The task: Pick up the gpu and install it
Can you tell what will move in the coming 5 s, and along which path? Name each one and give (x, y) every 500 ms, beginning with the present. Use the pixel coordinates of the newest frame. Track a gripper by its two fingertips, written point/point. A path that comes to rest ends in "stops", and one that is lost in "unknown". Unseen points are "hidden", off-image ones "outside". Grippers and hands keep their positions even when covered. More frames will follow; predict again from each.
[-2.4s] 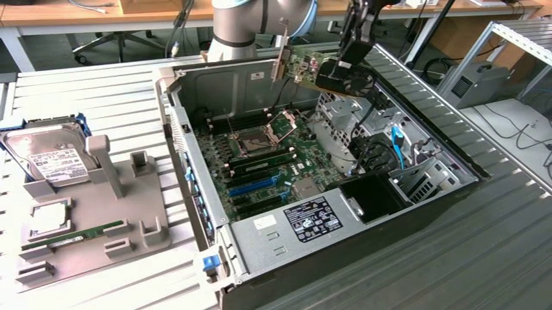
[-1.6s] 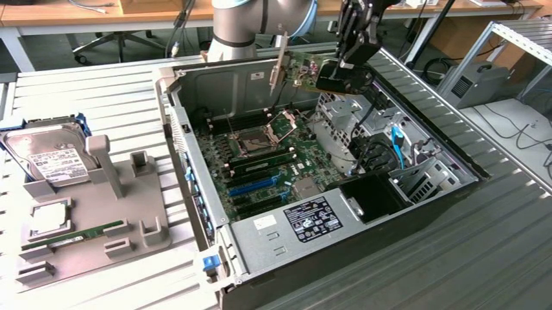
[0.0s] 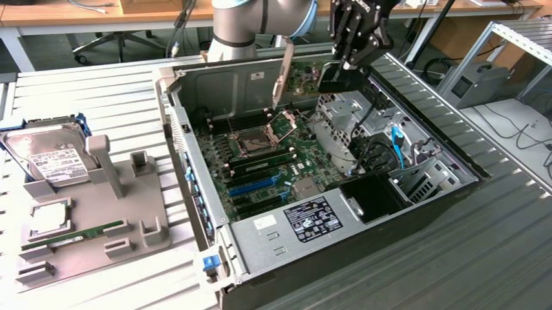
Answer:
green graphics card with black fan: (323, 77) (323, 78) (323, 79) (323, 80) (321, 80) (319, 81) (318, 81) (318, 81) (316, 81) stops
black two-finger gripper: (344, 78)/(342, 73) (345, 79)/(342, 74) (345, 79)/(342, 74) (344, 80)/(341, 74) (342, 80)/(339, 75) (340, 81)/(337, 76) (340, 81)/(336, 76) (339, 81)/(336, 76) (337, 81)/(334, 76) stops

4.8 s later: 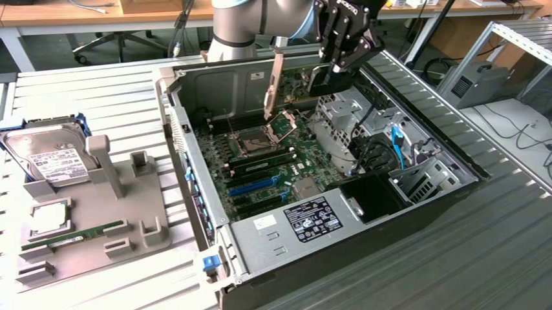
green graphics card with black fan: (312, 81) (310, 82) (308, 83) (306, 83) (304, 84) (300, 84) (297, 84) stops
black two-finger gripper: (334, 82)/(330, 77) (332, 82)/(328, 77) (330, 83)/(326, 77) (328, 83)/(324, 77) (326, 83)/(323, 77) (323, 83)/(319, 78) (320, 84)/(316, 78) stops

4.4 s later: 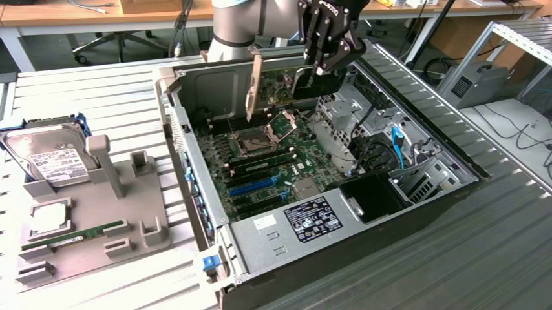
green graphics card with black fan: (295, 84) (294, 86) (294, 88) (293, 90) (293, 92) (293, 93) stops
black two-finger gripper: (317, 84)/(314, 78) (317, 86)/(313, 80) (316, 88)/(312, 82) (315, 90)/(312, 84) (314, 92)/(311, 86) (314, 93)/(311, 88) stops

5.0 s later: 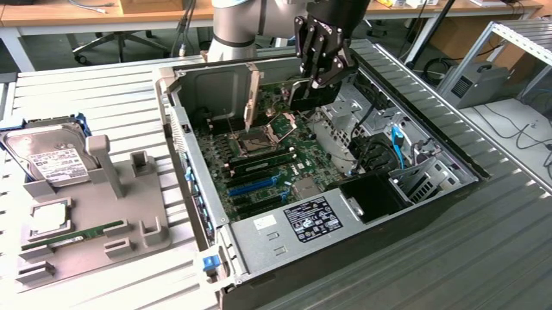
green graphics card with black fan: (292, 96) (290, 97) (288, 97) (289, 99) (290, 101) (290, 102) (289, 104) (289, 106) stops
black two-finger gripper: (313, 96)/(310, 91) (311, 97)/(309, 92) (309, 98)/(307, 93) (310, 100)/(307, 95) (310, 102)/(308, 96) (310, 103)/(308, 98) (310, 105)/(307, 100) (310, 107)/(307, 102) stops

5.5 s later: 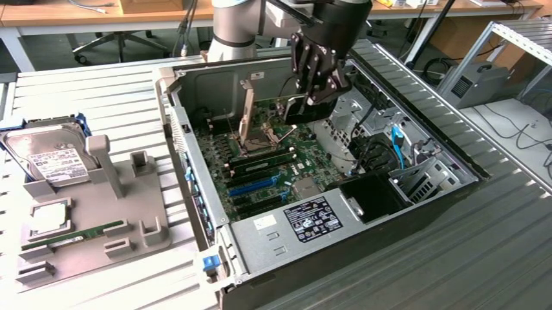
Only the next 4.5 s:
green graphics card with black fan: (286, 112) (286, 114) (285, 115) (284, 116) (283, 117) (281, 119) (278, 122) (277, 124) stops
black two-finger gripper: (307, 113)/(304, 108) (307, 114)/(304, 109) (306, 116)/(303, 111) (305, 117)/(302, 112) (304, 118)/(301, 112) (302, 120)/(299, 115) (299, 123)/(296, 118) (297, 125)/(295, 120) stops

